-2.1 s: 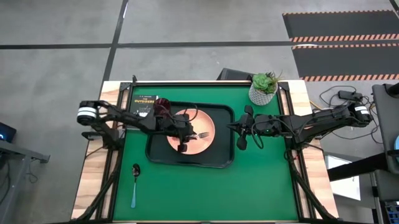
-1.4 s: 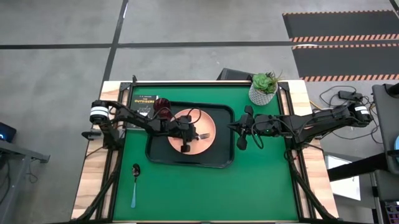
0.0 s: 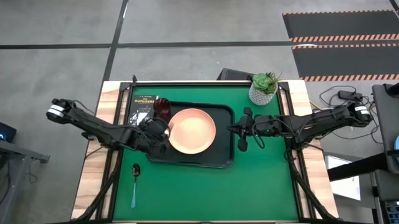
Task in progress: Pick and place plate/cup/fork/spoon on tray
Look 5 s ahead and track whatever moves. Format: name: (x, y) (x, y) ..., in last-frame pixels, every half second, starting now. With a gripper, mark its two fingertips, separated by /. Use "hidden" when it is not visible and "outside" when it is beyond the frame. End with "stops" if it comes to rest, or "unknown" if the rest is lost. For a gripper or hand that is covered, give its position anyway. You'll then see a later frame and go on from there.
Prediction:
pink-handled fork: (166, 140) (160, 139) (157, 137) (158, 136) (160, 136) (160, 136) (160, 136) hidden hidden hidden (156, 136)
robot's left gripper: (167, 134)/(167, 135) (158, 134)/(159, 134) (159, 132)/(161, 133) (165, 132)/(167, 133) (170, 132)/(172, 133) (163, 139)/(164, 140) (156, 137)/(158, 138) (161, 136)/(163, 137) (164, 141)/(165, 142) (160, 141)/(161, 142) (163, 149)/(164, 150)

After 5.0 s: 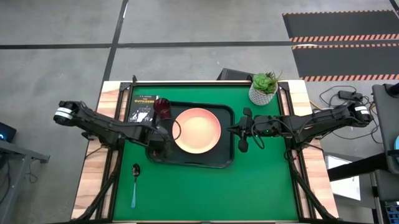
robot's left gripper: (163, 149)/(164, 150) (147, 176)/(148, 177) (134, 184)/(136, 184) (131, 183)/(135, 184) (132, 184)/(137, 186) (132, 187)/(135, 188) (134, 188)/(134, 188) (135, 187)/(135, 187) (137, 193)/(137, 193) (133, 186)/(137, 192) (131, 182)/(136, 187)

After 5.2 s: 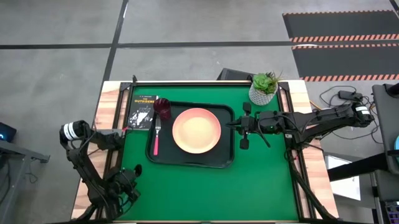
blue-handled spoon: hidden hidden hidden (158, 147) (161, 144) (164, 141) stops
robot's left gripper: (132, 184)/(134, 186) (136, 186)/(136, 186) (150, 173)/(150, 173) (161, 146)/(161, 146) (169, 134)/(169, 134) (169, 134)/(169, 134) (169, 135)/(170, 135) (169, 135)/(170, 135) (169, 135)/(170, 135) (171, 134)/(171, 134) (174, 135)/(174, 136)

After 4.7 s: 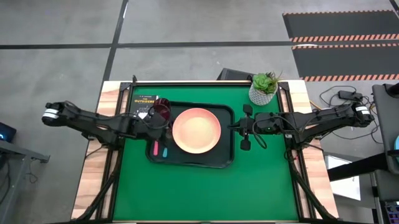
robot's left gripper: (171, 131)/(171, 131) (172, 139)/(172, 140) (162, 136)/(162, 137) (157, 136)/(157, 136) (156, 136)/(156, 137) (156, 135)/(156, 136) (156, 135)/(156, 136) (153, 132)/(153, 133) (155, 134)/(155, 135) stops
robot's right gripper: (228, 127)/(228, 127) (228, 128)/(228, 128) (227, 137)/(227, 137) (228, 145)/(228, 145) (237, 140)/(237, 140) (242, 133)/(242, 133) (249, 131)/(249, 131) (255, 128)/(255, 128) stops

